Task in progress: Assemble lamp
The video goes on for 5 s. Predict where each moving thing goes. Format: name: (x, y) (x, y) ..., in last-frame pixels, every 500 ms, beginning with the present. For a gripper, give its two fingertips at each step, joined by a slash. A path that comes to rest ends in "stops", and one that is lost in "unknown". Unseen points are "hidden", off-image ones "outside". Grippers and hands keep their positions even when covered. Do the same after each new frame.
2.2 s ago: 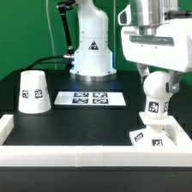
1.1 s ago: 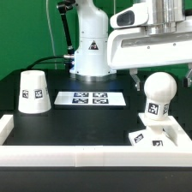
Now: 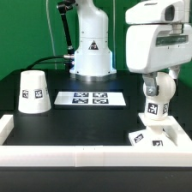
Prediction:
gripper: (154, 94)/(170, 88) (155, 96)/(163, 89) (157, 98)/(160, 92) (154, 97)/(159, 92) (148, 96)/(167, 93) (144, 96)/(171, 94) (140, 95)/(171, 95) (142, 94)/(171, 97) (148, 93)/(171, 97) (158, 92)/(168, 98) (163, 91)/(167, 99)

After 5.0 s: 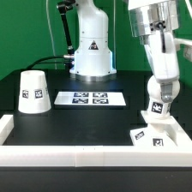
white lamp bulb: (162, 95) (159, 95) (157, 95) stops
gripper: (163, 91)/(167, 99) (156, 90)/(175, 96) (151, 92)/(181, 94) (138, 93)/(175, 91) (141, 94)/(175, 90) (144, 95)/(171, 89) (153, 97)/(166, 90) (158, 100)/(158, 92) (156, 99)/(157, 93) (149, 98)/(163, 94) (144, 97)/(168, 95)

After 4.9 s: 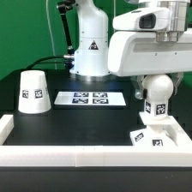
white lamp bulb: (157, 96) (156, 96) (155, 96) (155, 96) (153, 96) stops
white lamp base: (155, 134) (155, 134) (151, 134) (148, 134) stops
gripper: (145, 97)/(168, 95) (142, 97)/(170, 95) (141, 96)/(172, 97) (142, 95)/(171, 98) (140, 93)/(175, 96) (134, 87)/(168, 88) (134, 87)/(167, 88) (115, 87)/(146, 87) (78, 86)/(108, 86) (66, 86)/(95, 86) (37, 79)/(65, 79)

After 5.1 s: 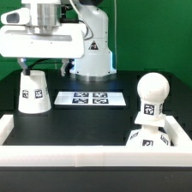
white lamp shade: (34, 92) (34, 92) (34, 92) (34, 92) (34, 93) (35, 91) (38, 88) (53, 78) (69, 67) (89, 57) (103, 53)
gripper: (31, 76)/(59, 77) (24, 73)/(52, 73) (32, 70)/(58, 70) (32, 77)/(58, 78) (35, 81)/(58, 82) (44, 82)/(49, 82) (49, 79)/(51, 79) (72, 61)/(74, 61) (81, 53)/(83, 53) (99, 44)/(101, 44) (117, 37)/(120, 36)

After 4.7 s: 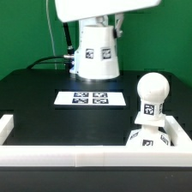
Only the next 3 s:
white lamp base: (149, 134) (149, 134) (149, 134) (149, 135) (149, 135) (145, 135) (140, 135)
white lamp shade: (99, 54) (105, 52) (127, 40) (137, 57) (148, 75) (149, 88) (143, 99)
gripper: (113, 38)/(115, 37) (118, 37)/(120, 36) (140, 23)/(143, 23) (170, 31)/(173, 31) (167, 56)/(170, 56) (166, 72)/(169, 71) (162, 73)/(169, 72)

